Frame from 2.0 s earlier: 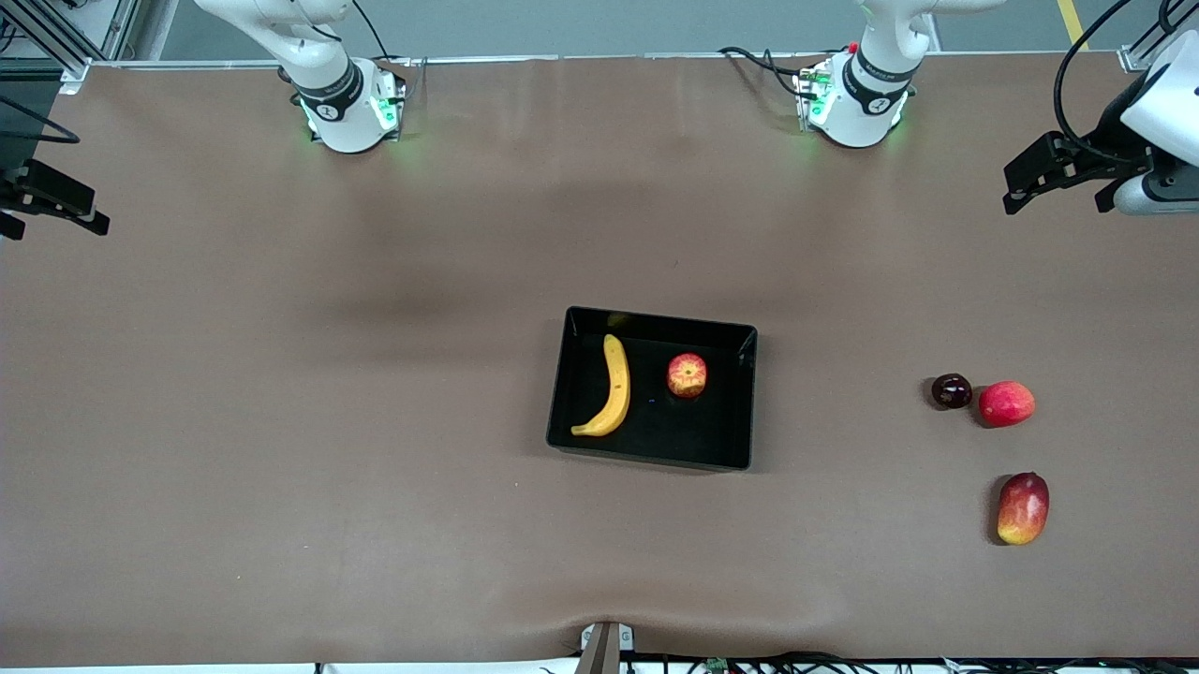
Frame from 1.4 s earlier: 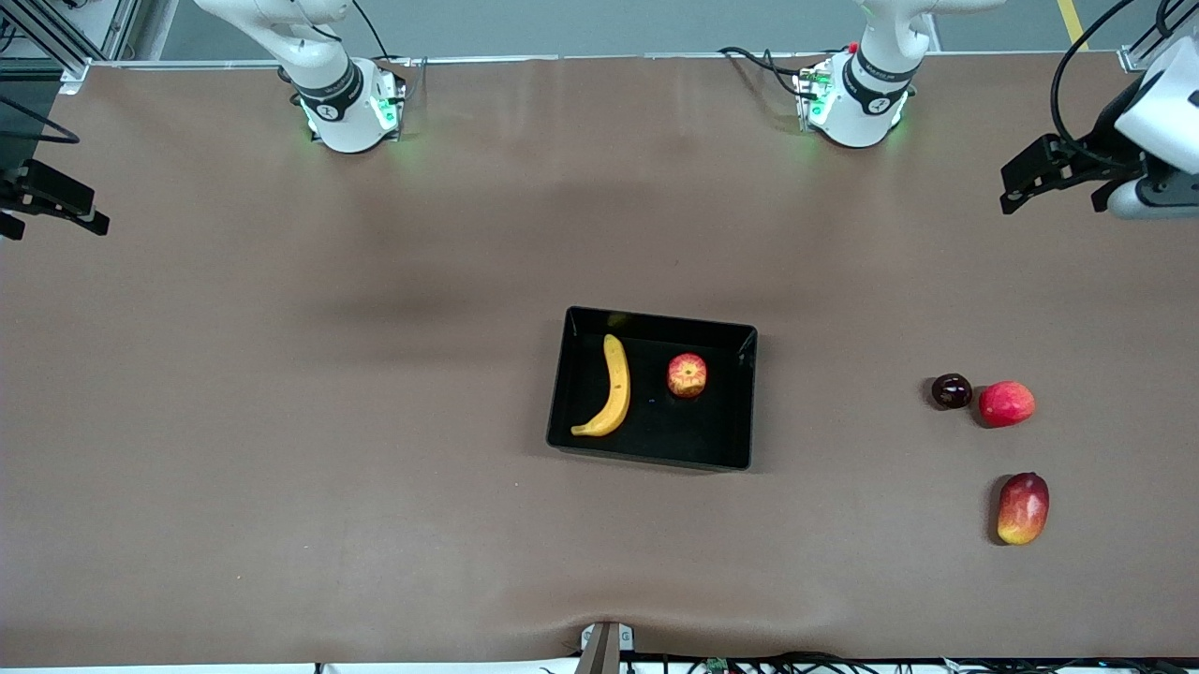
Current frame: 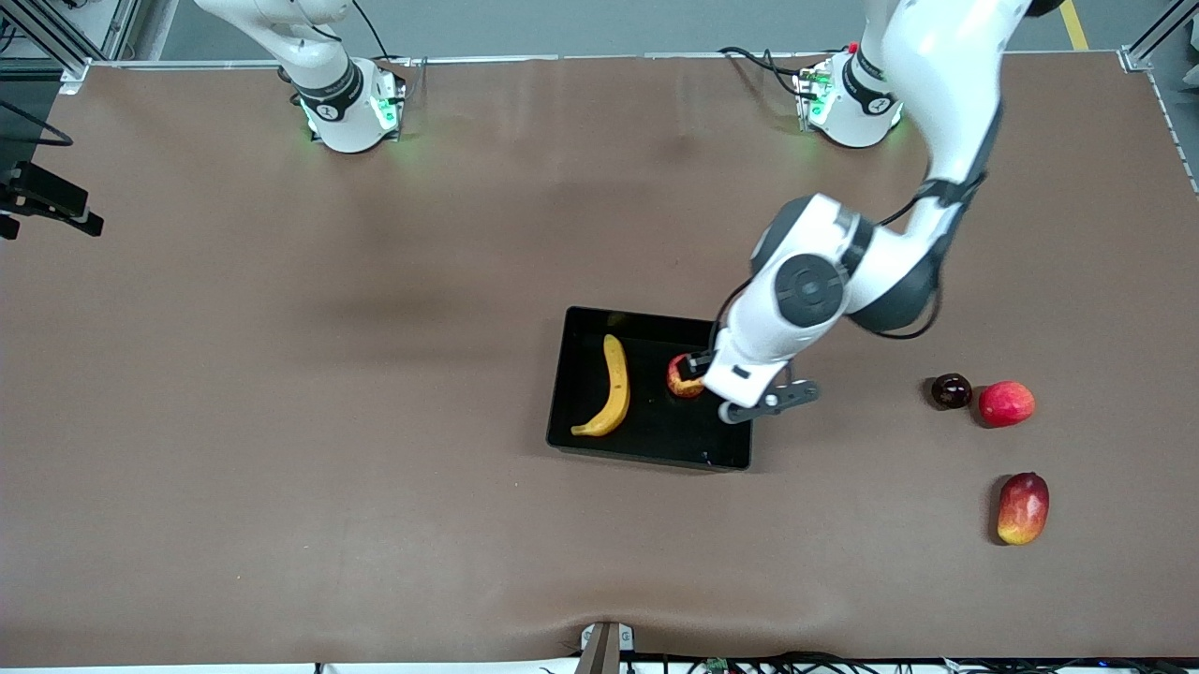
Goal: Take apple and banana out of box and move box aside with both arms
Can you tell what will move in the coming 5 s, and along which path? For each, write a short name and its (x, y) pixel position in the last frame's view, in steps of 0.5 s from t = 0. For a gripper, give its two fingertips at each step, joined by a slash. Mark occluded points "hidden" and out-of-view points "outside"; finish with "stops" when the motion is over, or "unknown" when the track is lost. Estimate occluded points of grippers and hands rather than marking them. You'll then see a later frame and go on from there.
red-yellow apple: (688, 374) hidden hidden hidden (786, 406) (915, 432) (961, 448) (965, 461) stops
robot's left gripper: (692, 374)/(746, 359) (664, 379)/(712, 364) (664, 381)/(700, 368) (667, 392)/(701, 379) (762, 409)/(800, 391) (913, 441)/(950, 424) (945, 456)/(981, 442) (953, 474)/(993, 458) (936, 465)/(990, 448) (783, 408)/(841, 400) (637, 376)/(690, 376)

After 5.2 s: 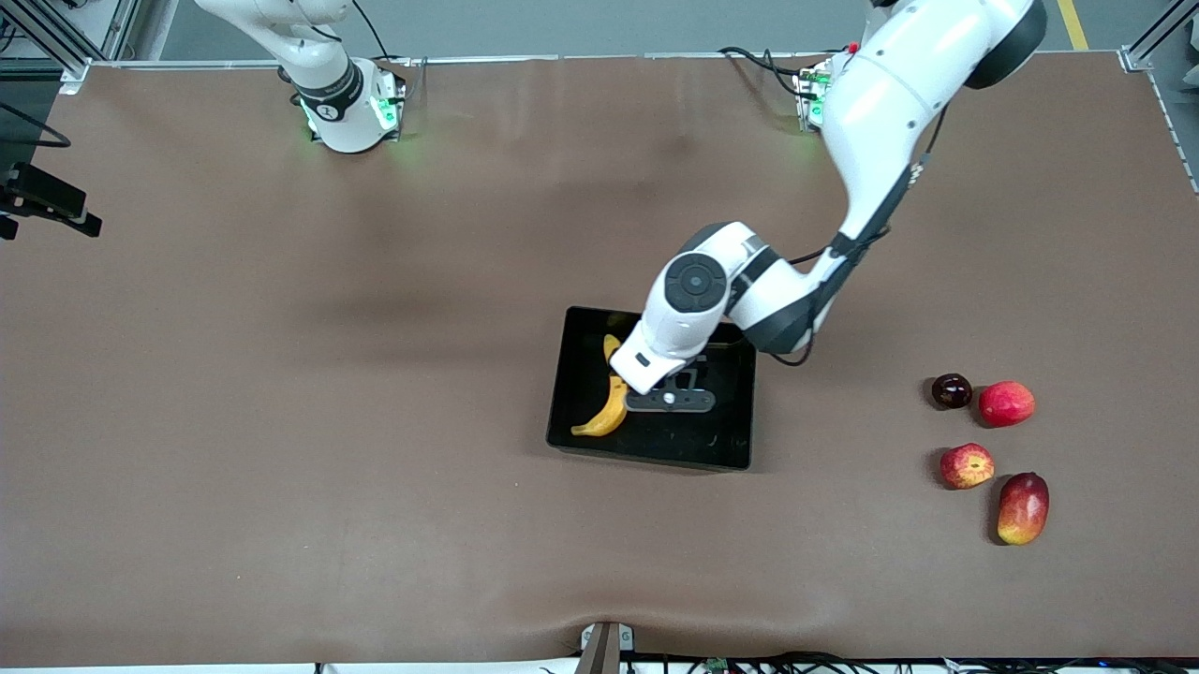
yellow banana: (609, 389) (609, 389) (610, 392) (612, 395) (654, 404) (769, 429) (858, 442) (875, 442) (893, 442) stops
black rectangular box: (654, 388) (654, 388) (654, 388) (654, 388) (654, 388) (654, 388) (654, 388) (654, 388) (654, 388) (648, 386) (606, 385)
robot's left gripper: (623, 378)/(674, 379) (594, 377)/(643, 382) (596, 382)/(628, 385) (604, 395)/(623, 396) (644, 393)/(666, 392) (774, 428)/(796, 425) (860, 438)/(881, 435) (898, 439)/(918, 436) (897, 441)/(926, 437) (901, 439)/(959, 424) (961, 409)/(1029, 386)
robot's right gripper: (15, 231)/(94, 228) (16, 235)/(94, 233) (13, 284)/(90, 284) (7, 292)/(80, 296) (61, 325)/(127, 325) (186, 386)/(247, 378) (342, 392)/(401, 391) (464, 387)/(519, 388) (538, 390)/(576, 392) (563, 387)/(566, 388) (518, 396)/(521, 396)

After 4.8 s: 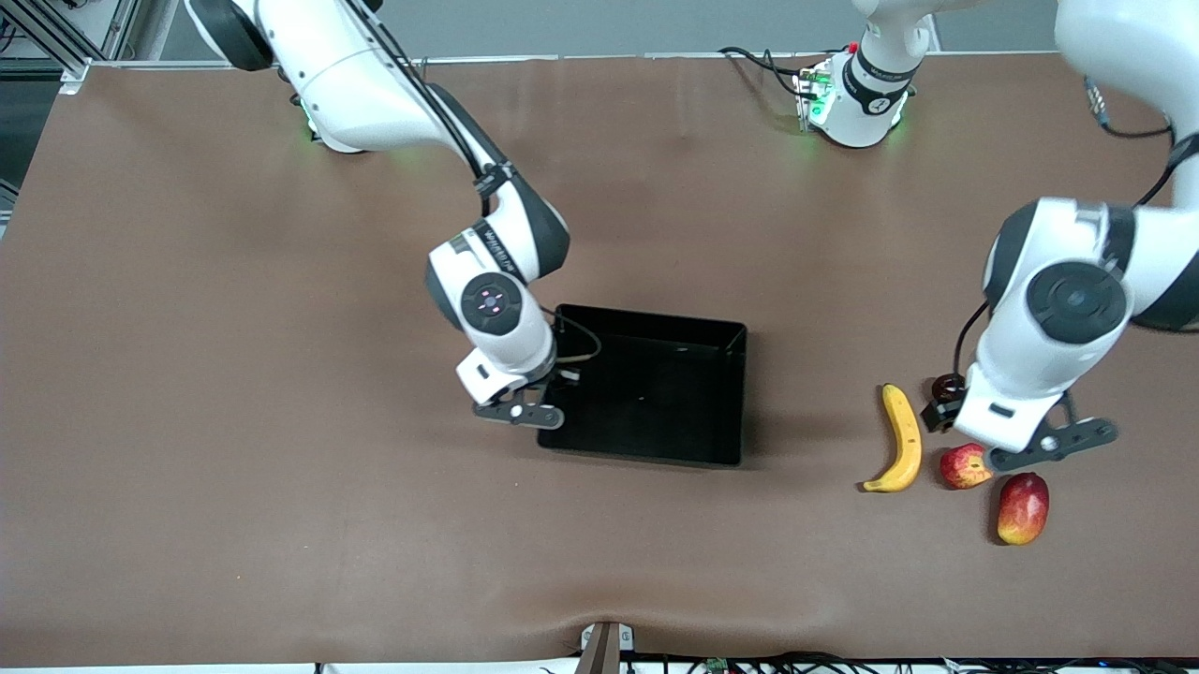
black rectangular box: (643, 384) (531, 387) (410, 389) (298, 375) (269, 364) stops
robot's left gripper: (945, 425)/(1012, 405) (986, 376)/(1053, 349) (996, 322)/(1072, 299) (987, 295)/(1068, 282) (973, 286)/(1054, 276) (971, 270)/(1052, 262) (971, 235)/(1053, 229) (980, 233)/(1062, 227) (1009, 225)/(1094, 223) (1004, 230)/(1088, 229) (994, 245)/(1075, 245)
robot's right gripper: (544, 389)/(548, 390) (433, 391)/(436, 392) (303, 403)/(307, 403) (181, 391)/(184, 391) (176, 381)/(179, 380) (184, 375)/(189, 375) (133, 389)/(172, 386) (73, 408)/(132, 399) (102, 351)/(171, 354) (47, 242)/(126, 247) (48, 219)/(128, 218)

